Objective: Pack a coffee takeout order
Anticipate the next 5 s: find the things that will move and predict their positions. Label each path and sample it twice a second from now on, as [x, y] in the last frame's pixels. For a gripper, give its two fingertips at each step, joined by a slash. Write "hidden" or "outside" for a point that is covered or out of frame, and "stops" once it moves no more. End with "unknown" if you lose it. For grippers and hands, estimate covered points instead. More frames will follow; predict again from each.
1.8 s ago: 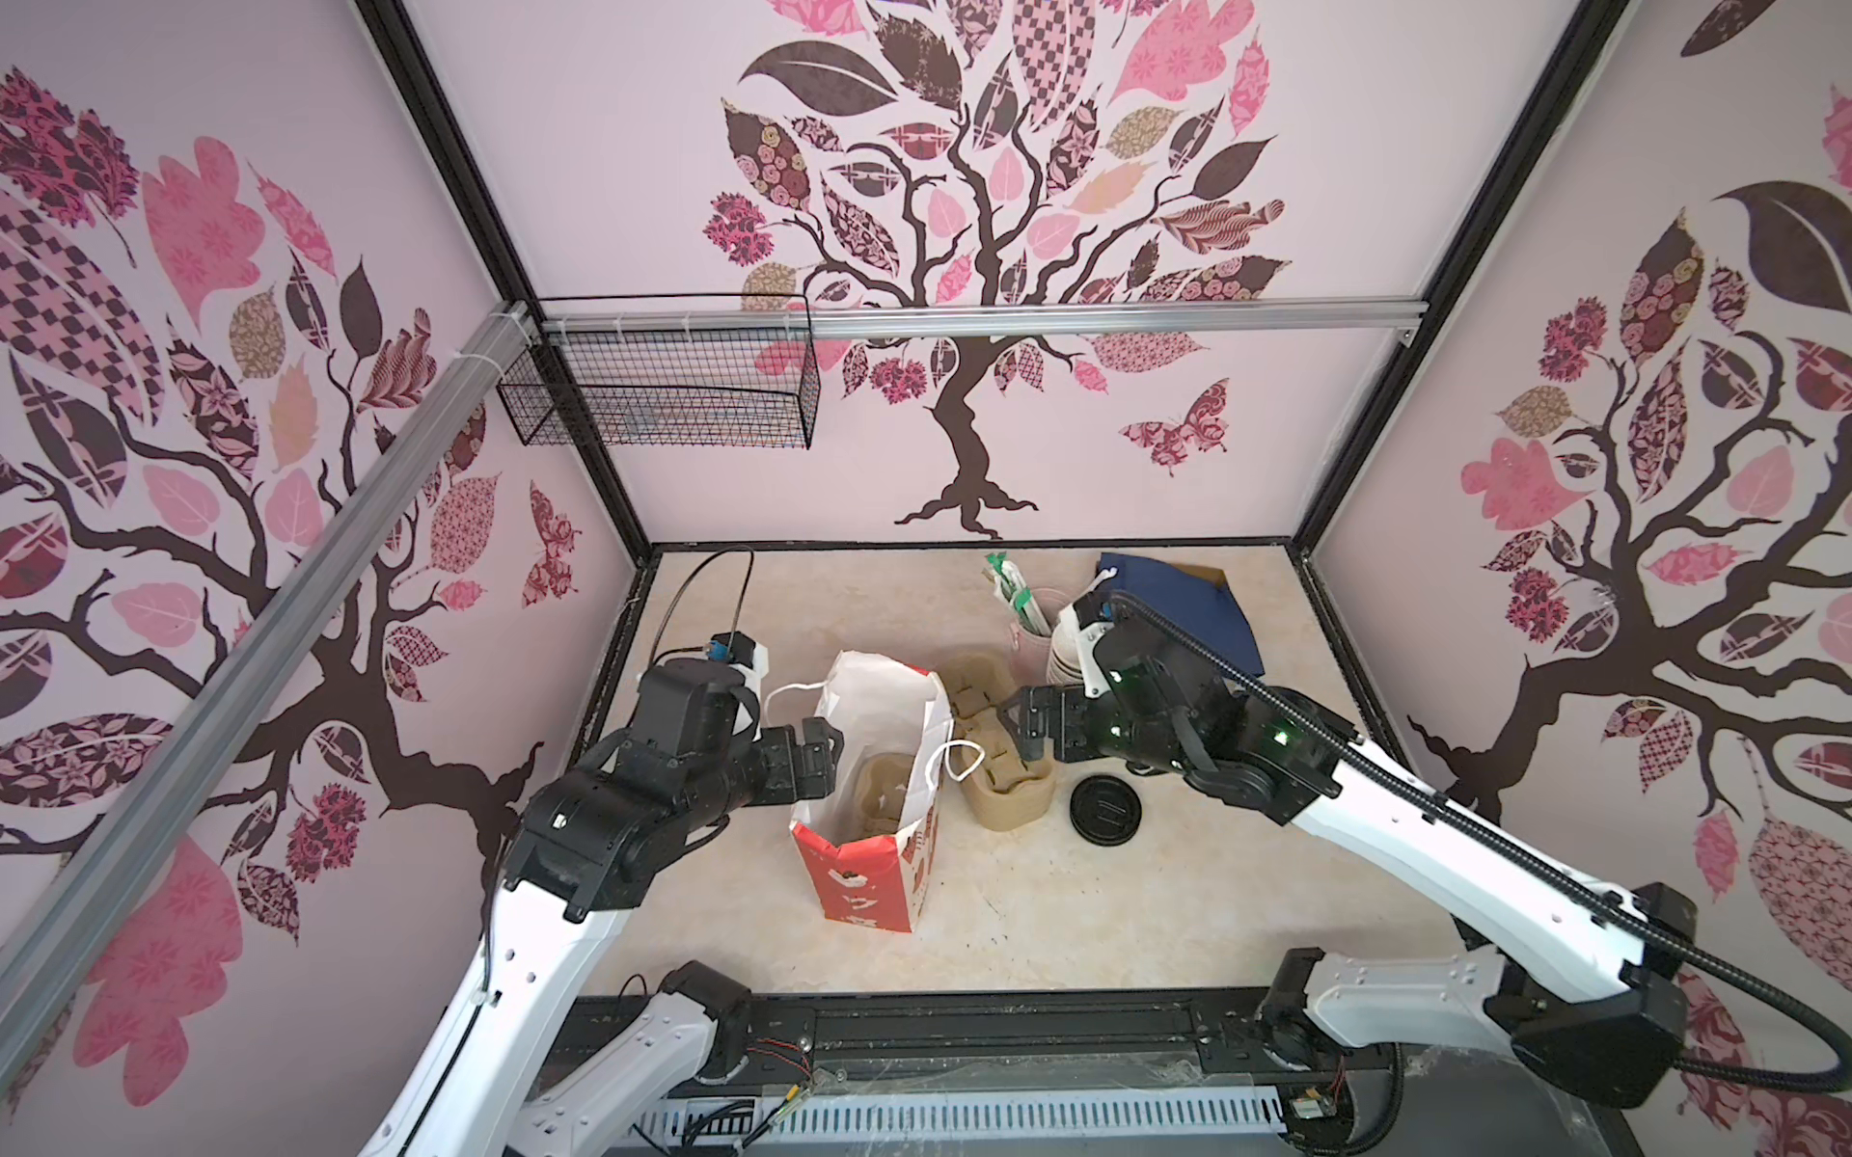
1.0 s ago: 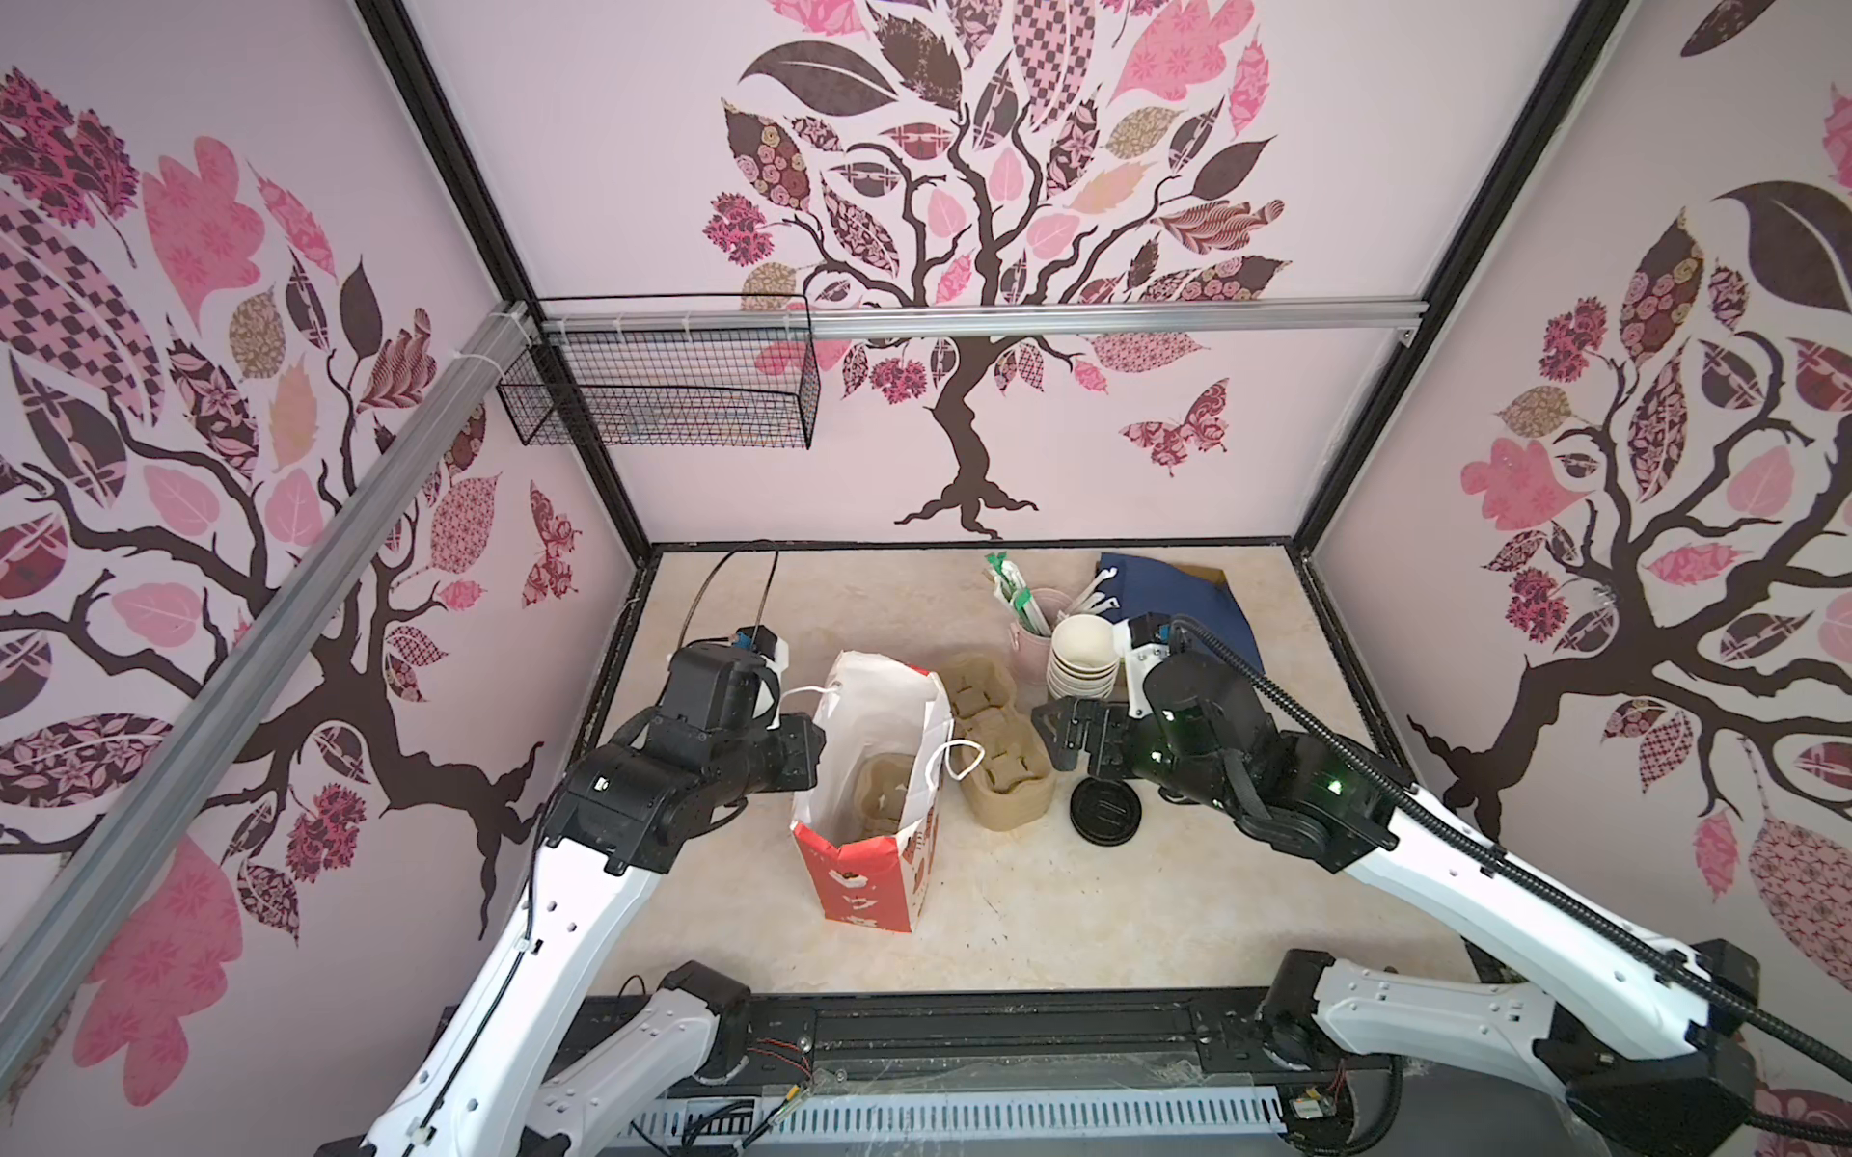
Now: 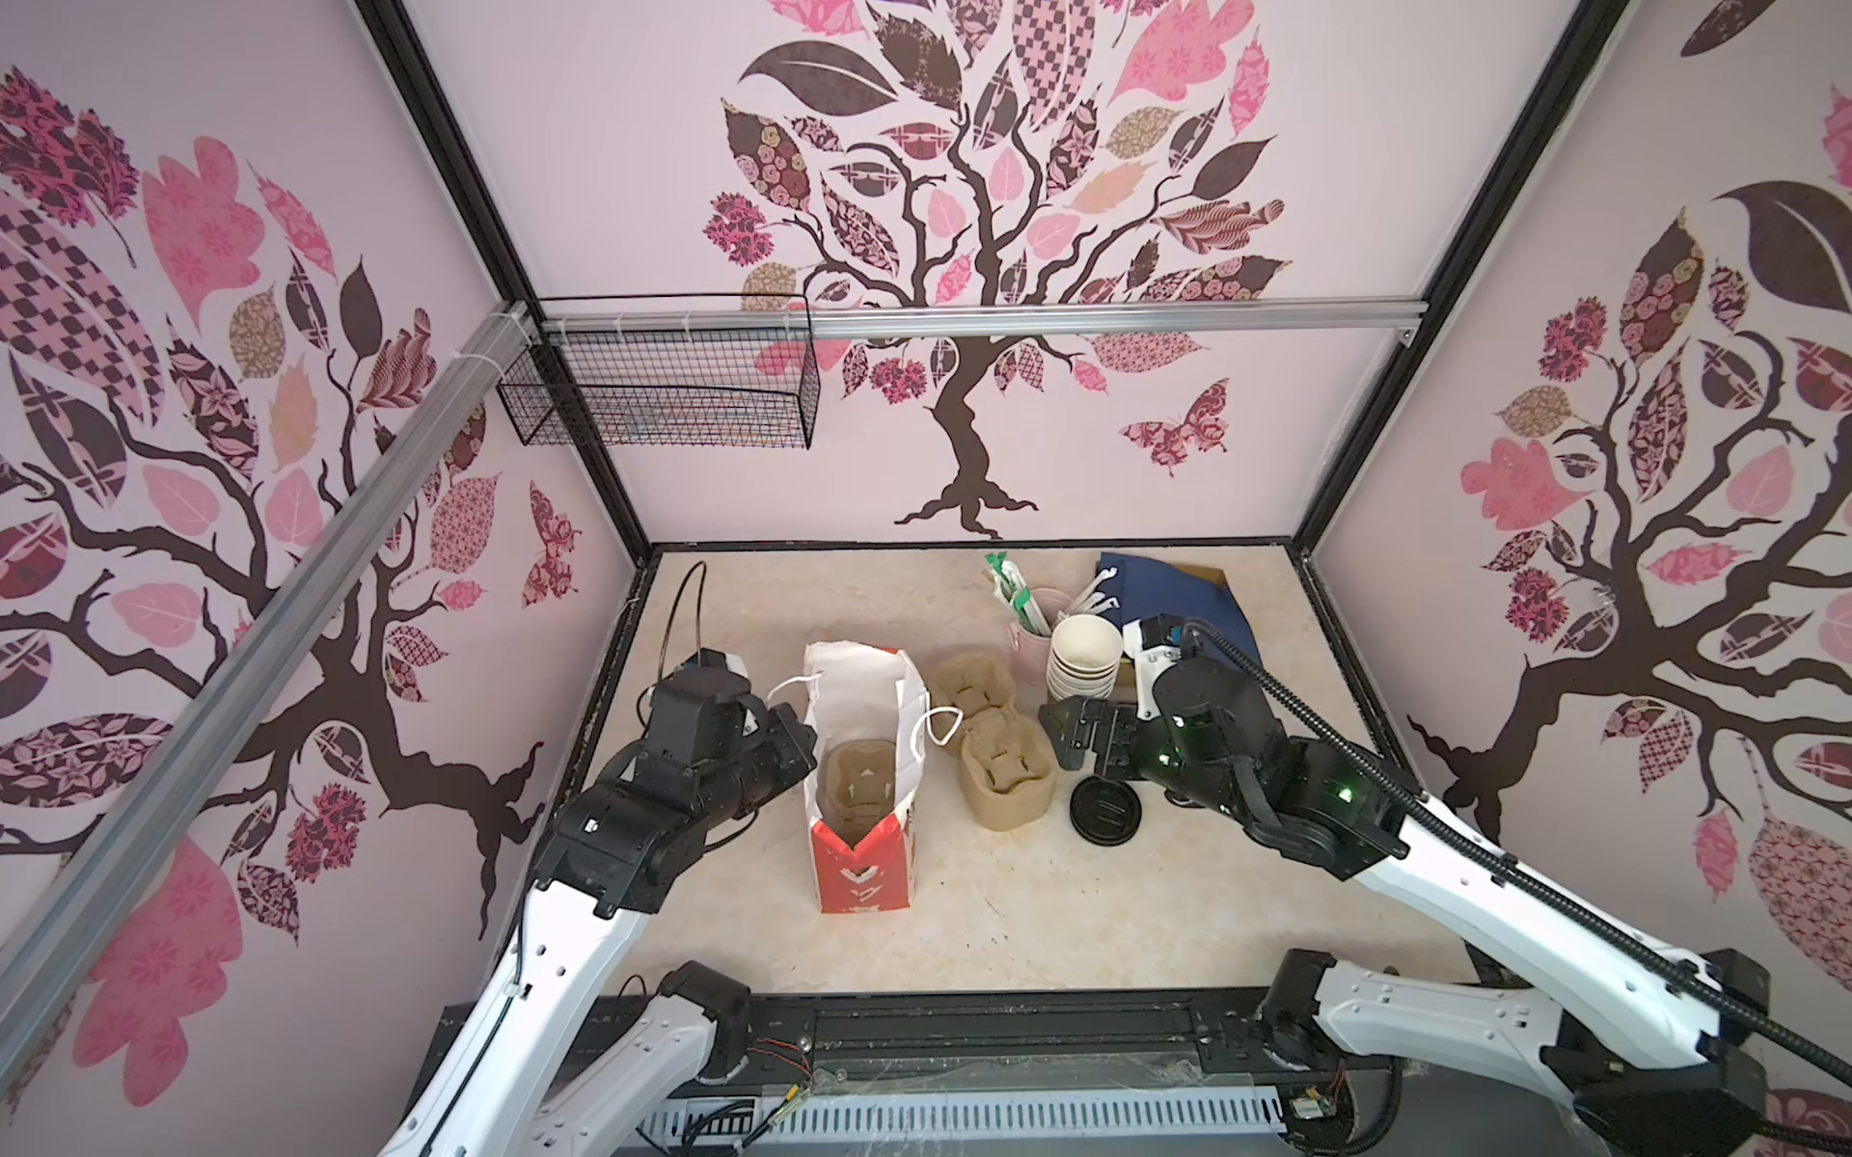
robot's left gripper: [812, 736]/[814, 734] [799, 752]/[801, 750] [774, 768]/[817, 726] [738, 770]/[807, 736] [697, 753]/[772, 720] stops
robot's right gripper: [1040, 710]/[1108, 710] [1031, 716]/[1101, 717] [1059, 725]/[1133, 725] [1124, 719]/[1200, 737] [1147, 706]/[1222, 722] [1154, 702]/[1217, 718] stops

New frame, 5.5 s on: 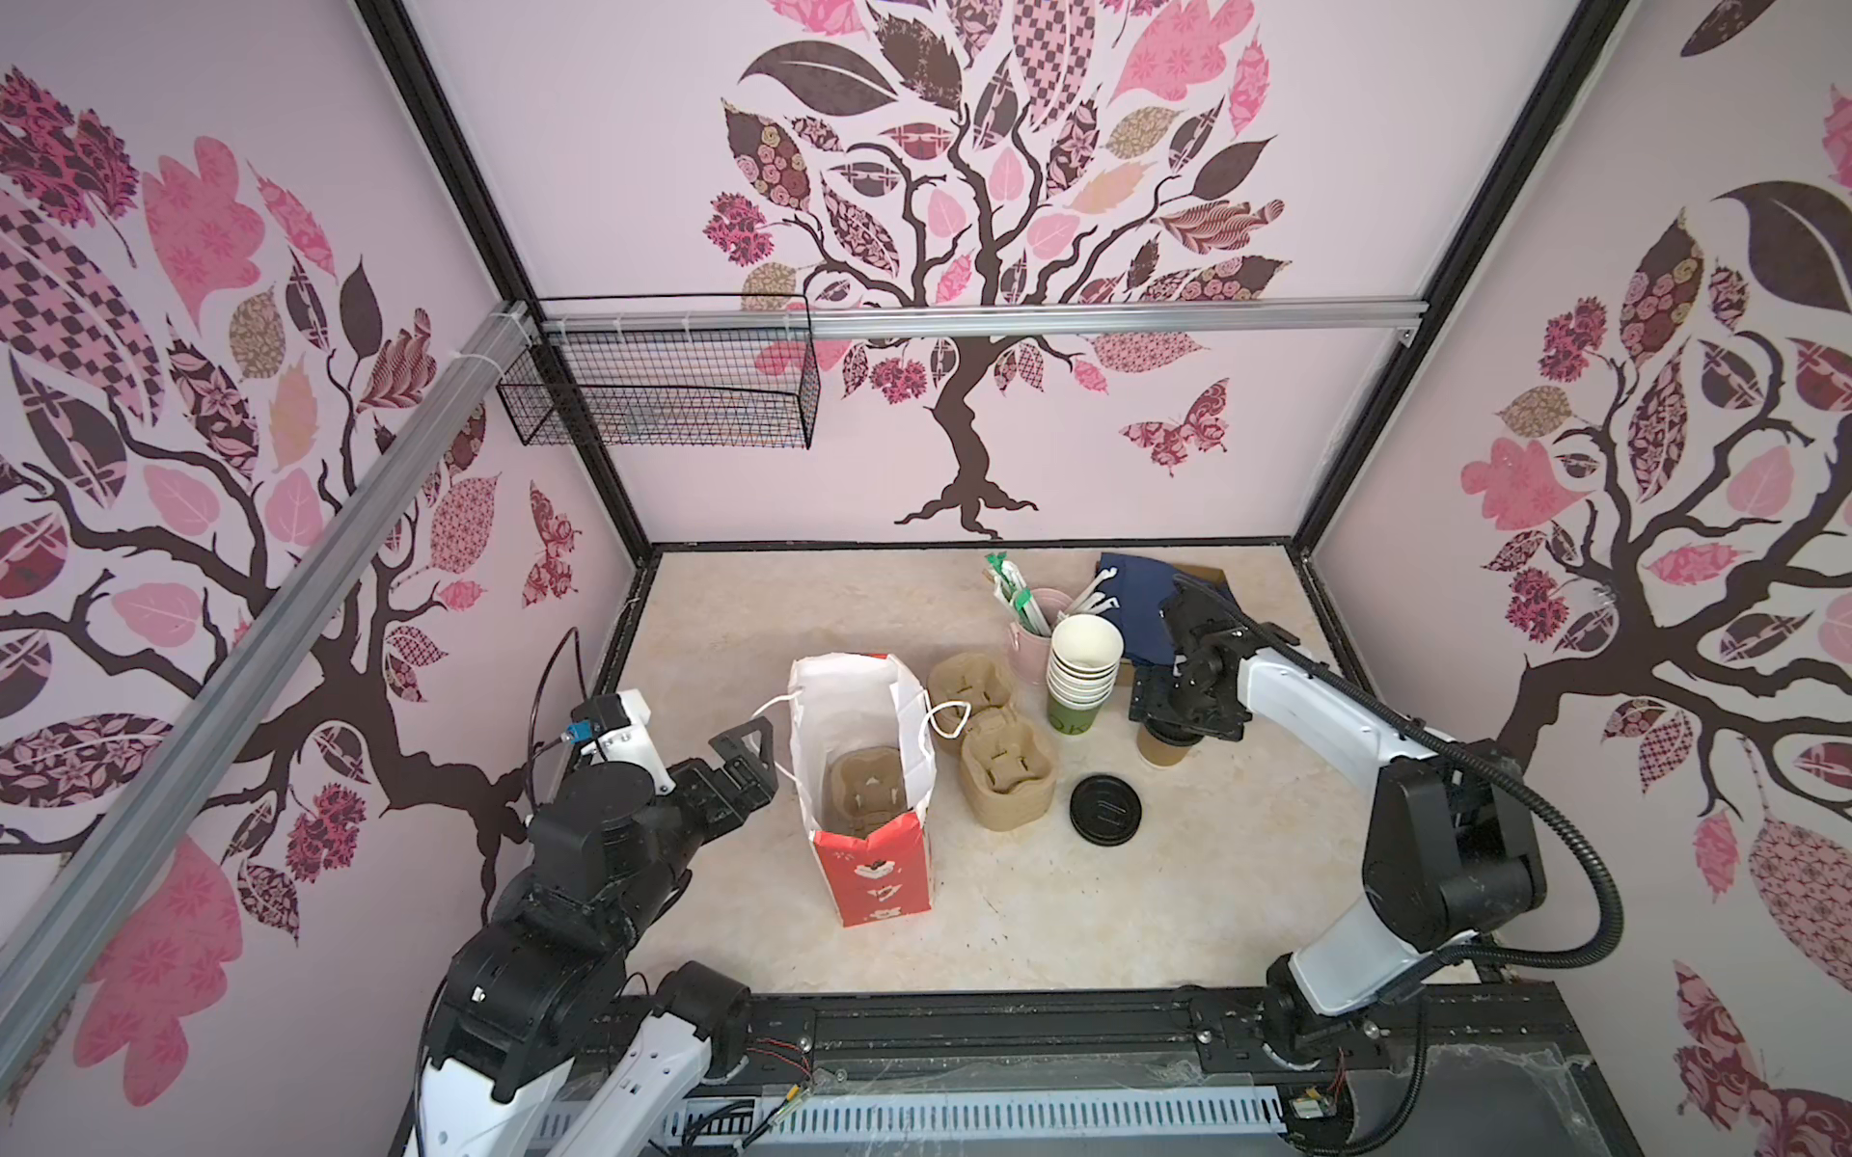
brown coffee cup with black lid: [1166, 726] [1179, 717] [1175, 688] [1129, 652] [1057, 656] [972, 683] [946, 665] [1195, 706] [1189, 764] stops
robot's left gripper: [700, 760]/[770, 724] [697, 760]/[768, 724] [701, 758]/[773, 722] [719, 740]/[791, 706] stops
robot's right gripper: [1141, 705]/[1205, 717] [1154, 699]/[1219, 712] [1163, 666]/[1230, 679] [1121, 636]/[1191, 634] [1038, 643]/[1107, 624] [946, 684]/[1012, 651] [920, 677]/[991, 643] [1163, 686]/[1236, 689] [1164, 742]/[1229, 756] stops

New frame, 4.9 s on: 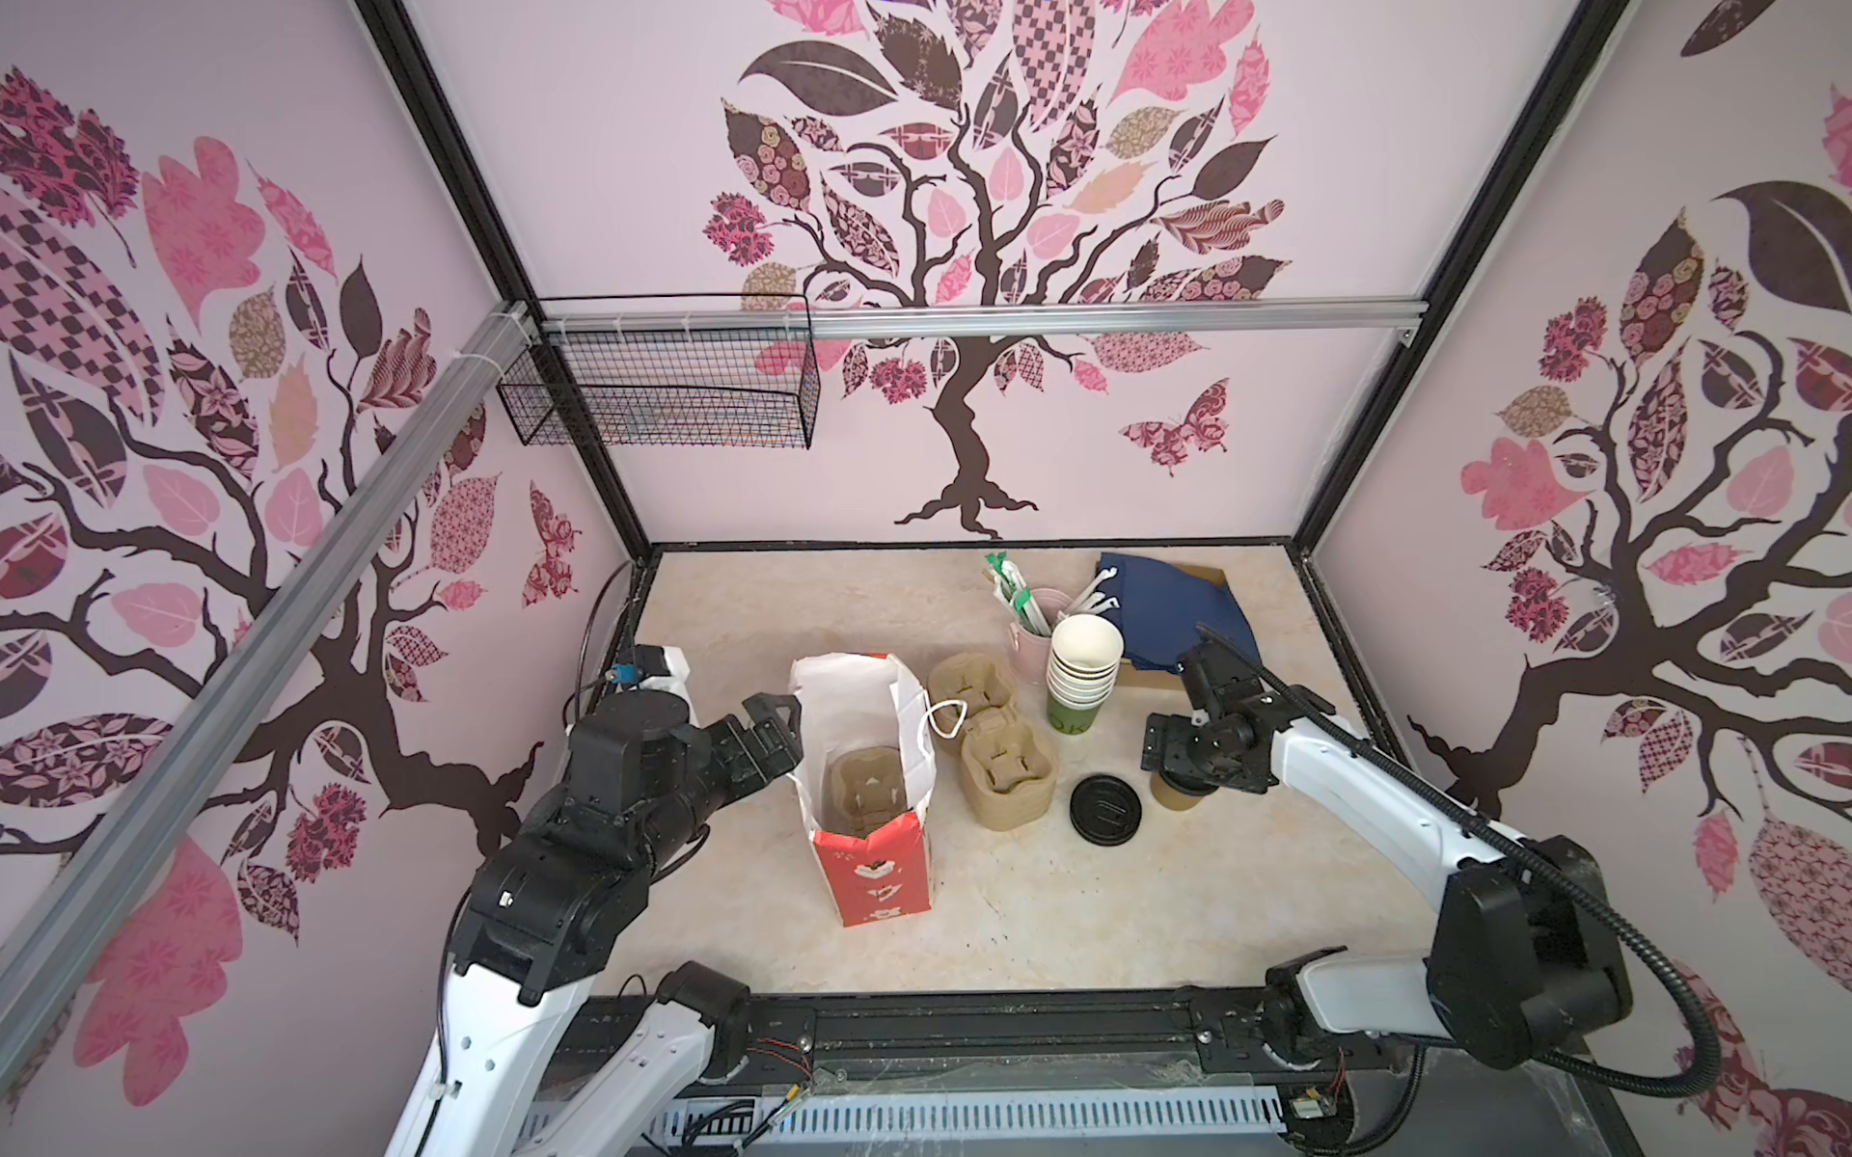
robot's left gripper: [725, 739]/[798, 703] [714, 734]/[793, 702] [872, 664]/[944, 678] [1109, 730]/[1170, 753] [1128, 717]/[1173, 727] [1138, 738]/[1176, 745] [1142, 744]/[1173, 748] [1147, 744]/[1176, 748] [1158, 722]/[1196, 728] [1140, 643]/[1195, 657] [922, 568]/[999, 581]
robot's right gripper: [1151, 748]/[1223, 762] [1154, 734]/[1227, 747] [1243, 687]/[1305, 718] [1232, 761]/[1275, 800] [1221, 755]/[1255, 787] [1214, 762]/[1246, 792] [1214, 761]/[1242, 790] [1214, 759]/[1242, 789] [1220, 747]/[1253, 779] [1214, 703]/[1267, 732] [1172, 720]/[1247, 736]

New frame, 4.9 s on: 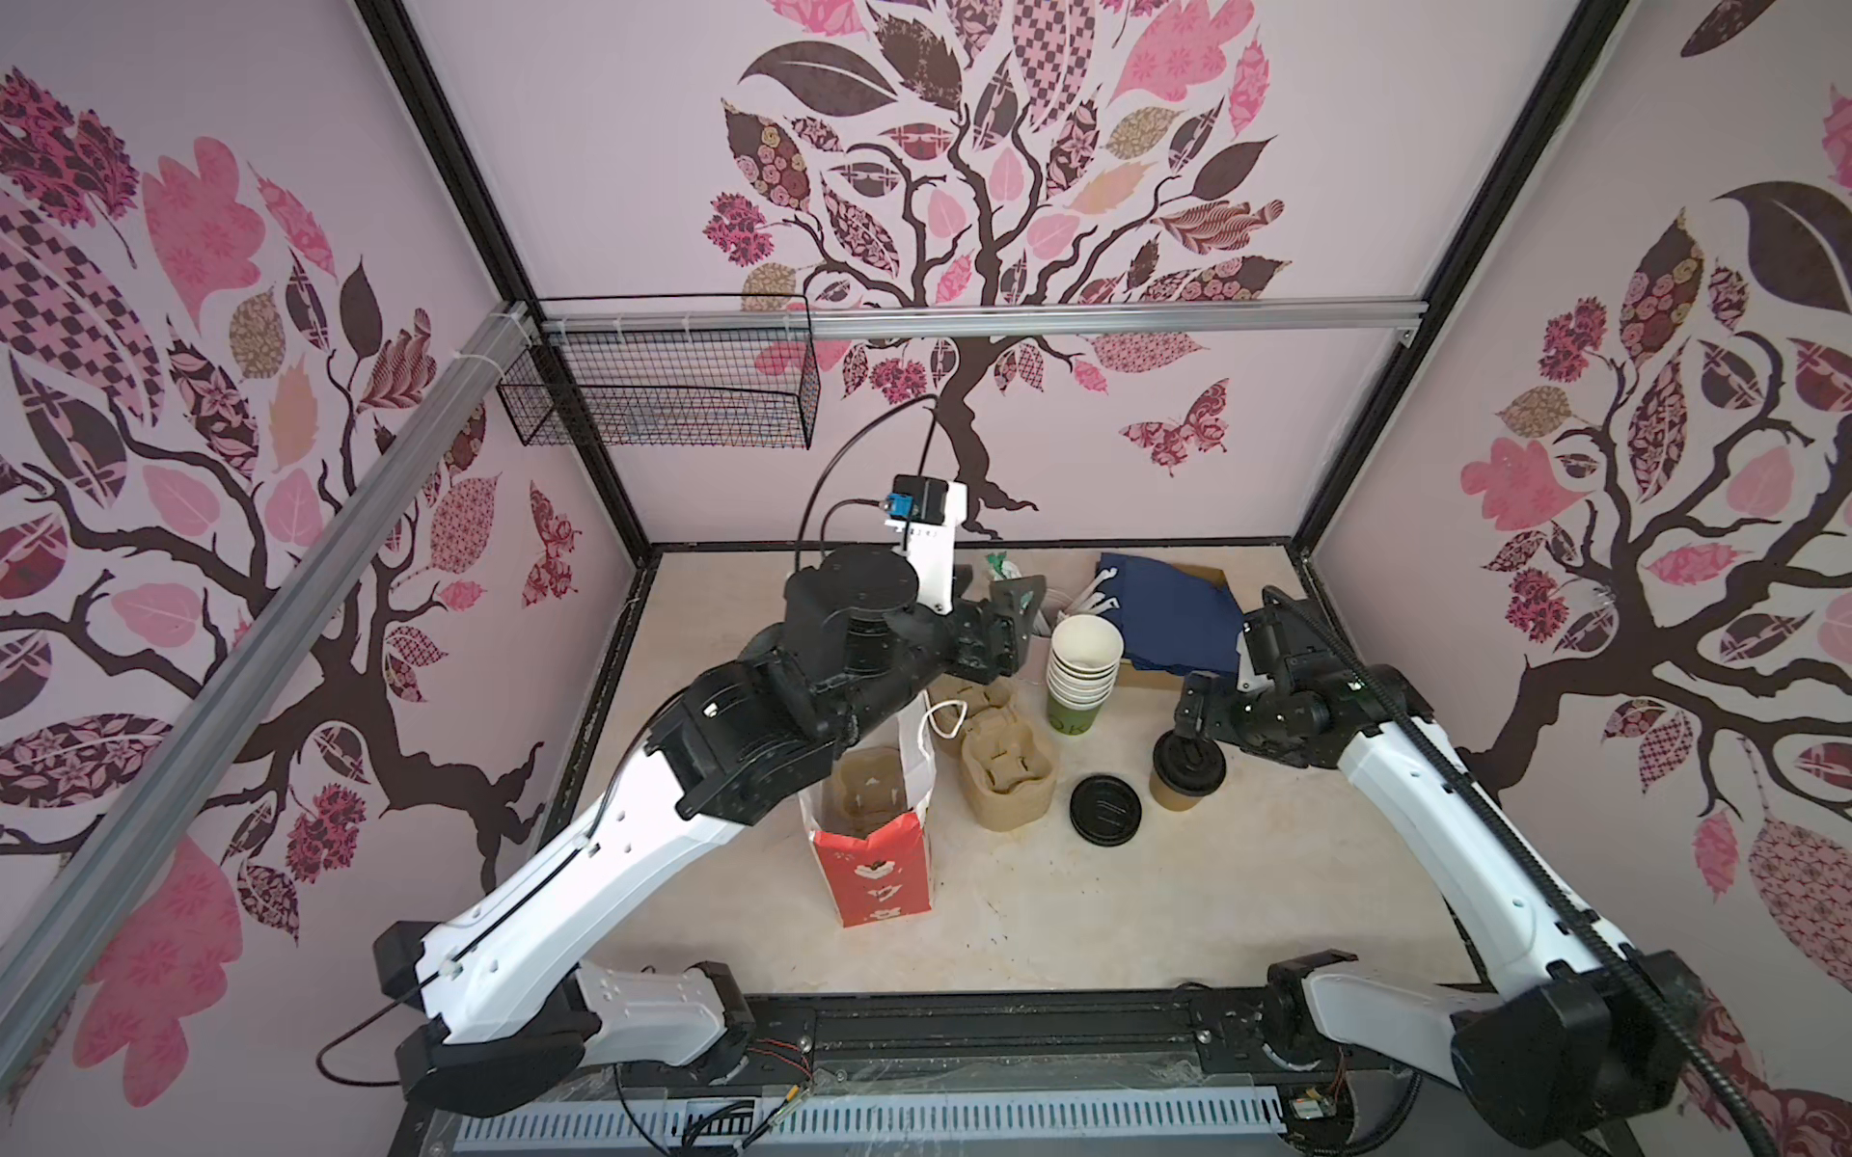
robot's left gripper: [974, 570]/[1043, 584] [724, 616]/[811, 602] [705, 643]/[794, 623] [704, 644]/[793, 623] [704, 644]/[793, 622] [704, 644]/[793, 623] [706, 646]/[795, 625] [717, 646]/[803, 623] [723, 675]/[797, 646] [748, 712]/[821, 691] [783, 718]/[796, 715]
robot's right gripper: [1177, 710]/[1251, 728] [1160, 745]/[1233, 754] [1161, 748]/[1225, 757] [1161, 744]/[1224, 751] [1162, 746]/[1221, 752] [1160, 747]/[1219, 753] [1160, 747]/[1215, 753] [1161, 747]/[1216, 753] [1172, 716]/[1229, 724] stops

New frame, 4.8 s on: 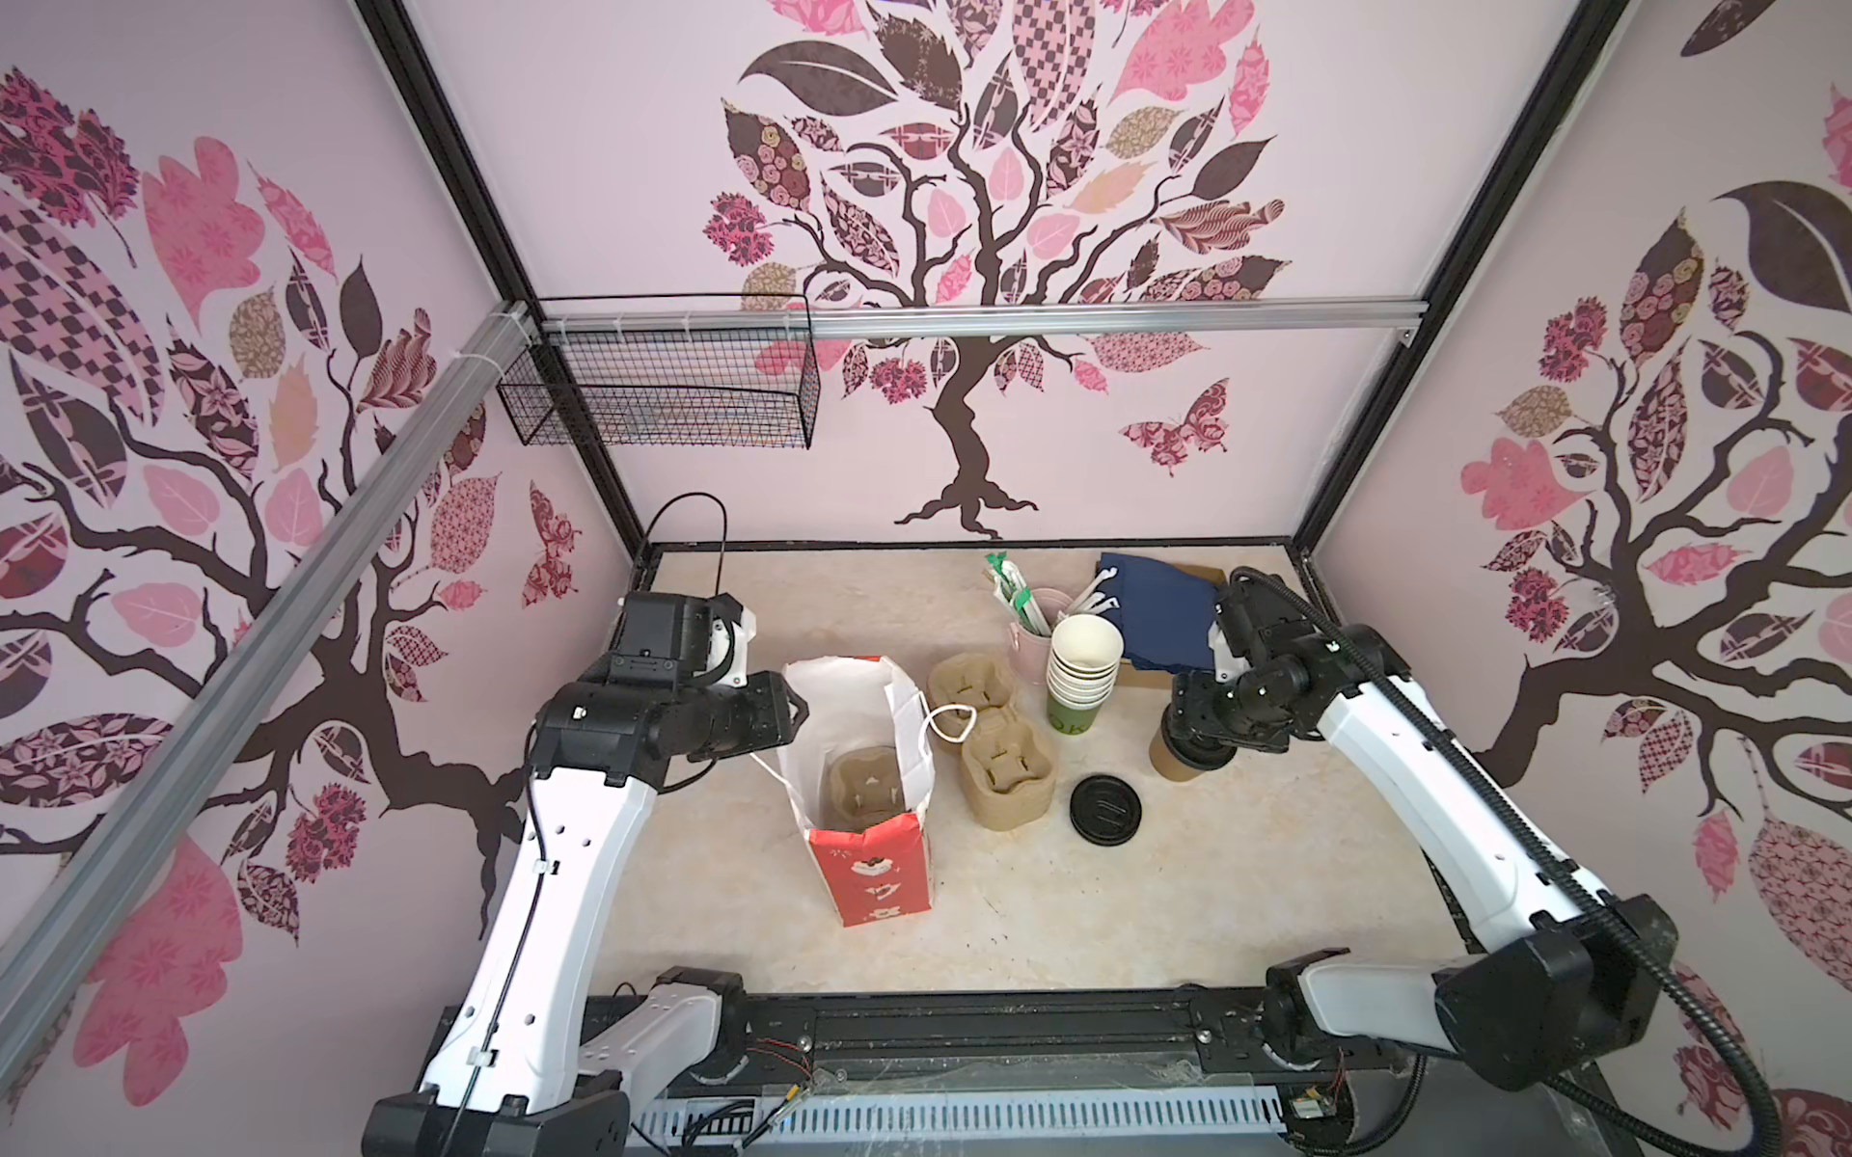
brown coffee cup with black lid: [1192, 740] [1189, 740] [1162, 706] [1056, 637] [934, 630] [872, 685] [866, 742] [870, 774] [872, 789] stops
robot's right gripper: [1169, 718]/[1227, 725] [1167, 717]/[1226, 725] [1153, 692]/[1211, 697] [1046, 623]/[1107, 616] [908, 621]/[970, 603] [850, 683]/[912, 659] [838, 740]/[900, 712] [840, 781]/[898, 750] [846, 814]/[903, 780] [844, 831]/[899, 798] [856, 848]/[909, 815]

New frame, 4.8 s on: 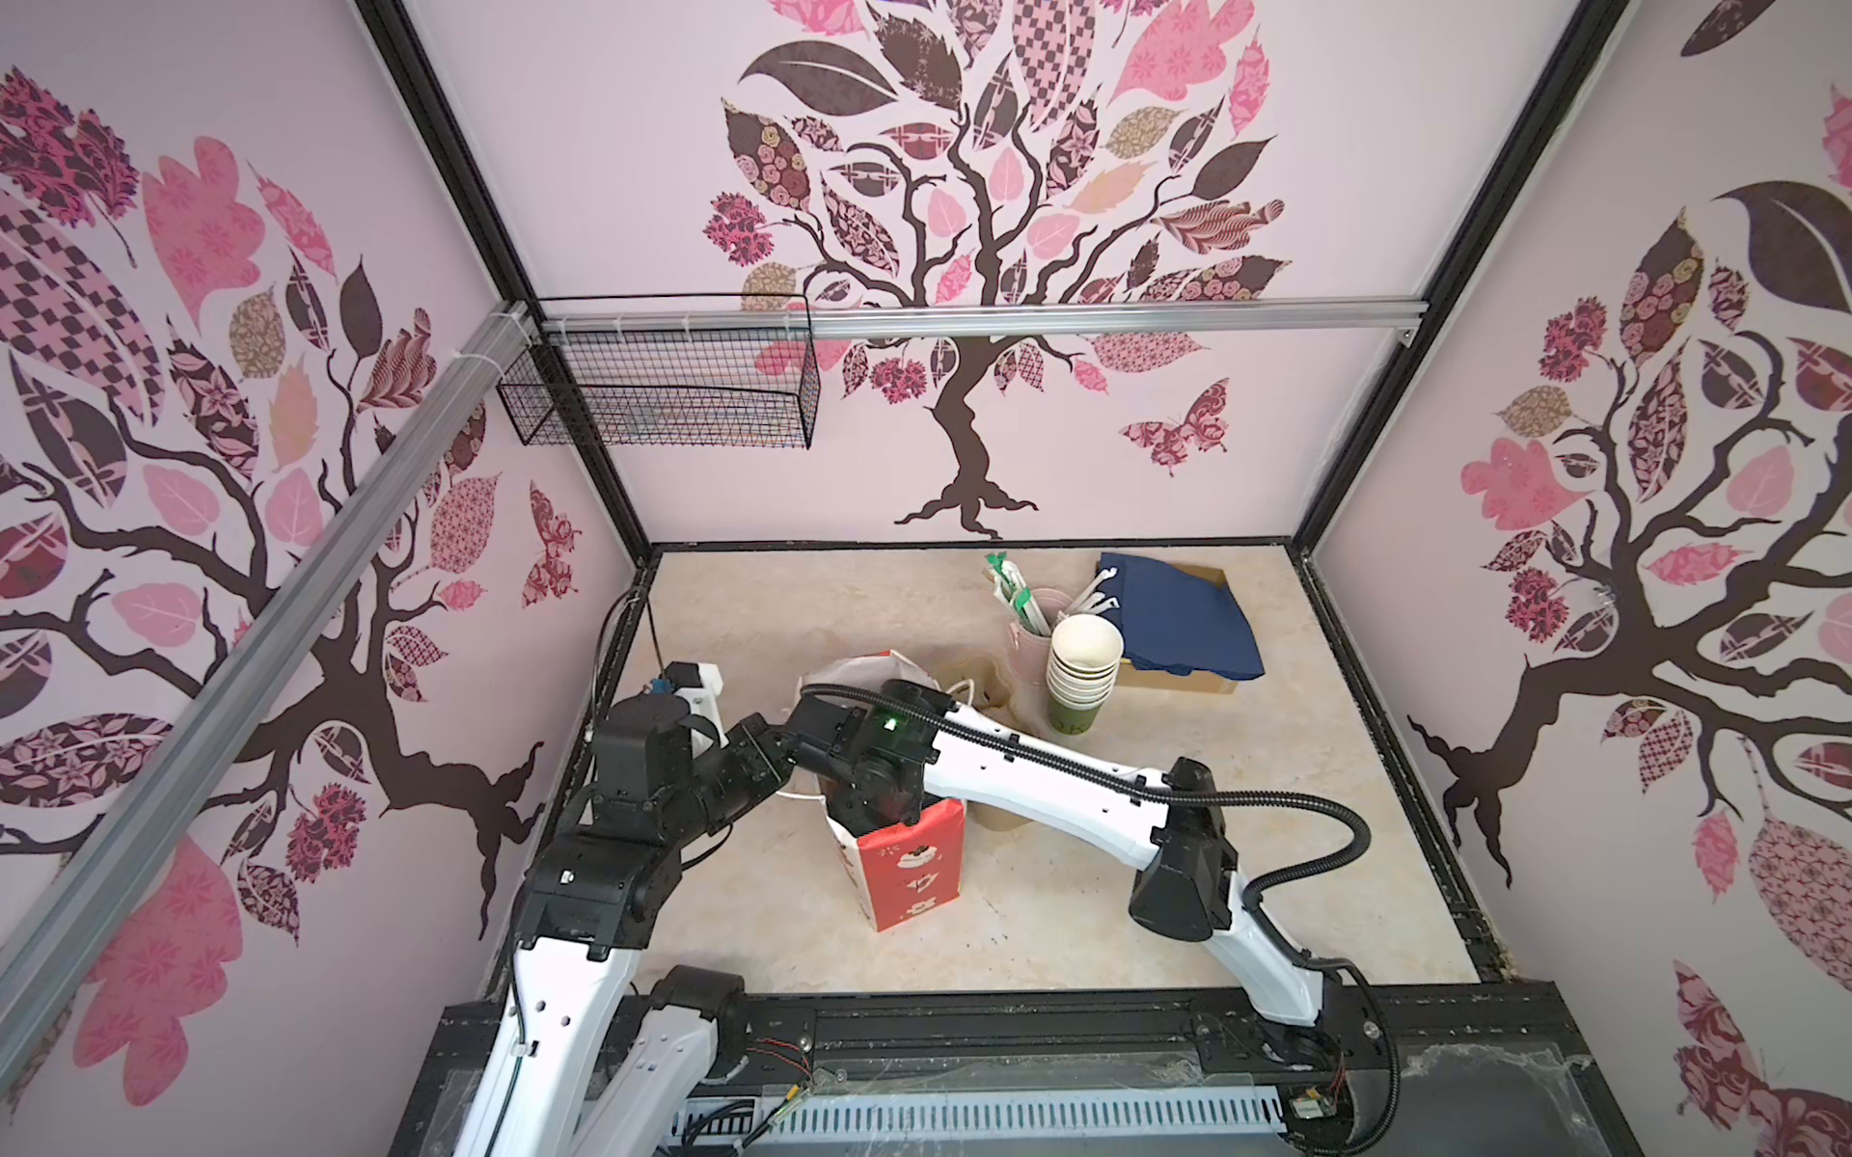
robot's left gripper: [802, 734]/[804, 733] [798, 736]/[799, 734] [795, 736]/[797, 735] [794, 736]/[795, 735] [794, 736]/[795, 735] [786, 739]/[801, 727] [743, 735]/[781, 709] [696, 748]/[738, 717] [678, 756]/[721, 722] [674, 757]/[718, 723] [673, 770]/[716, 735]

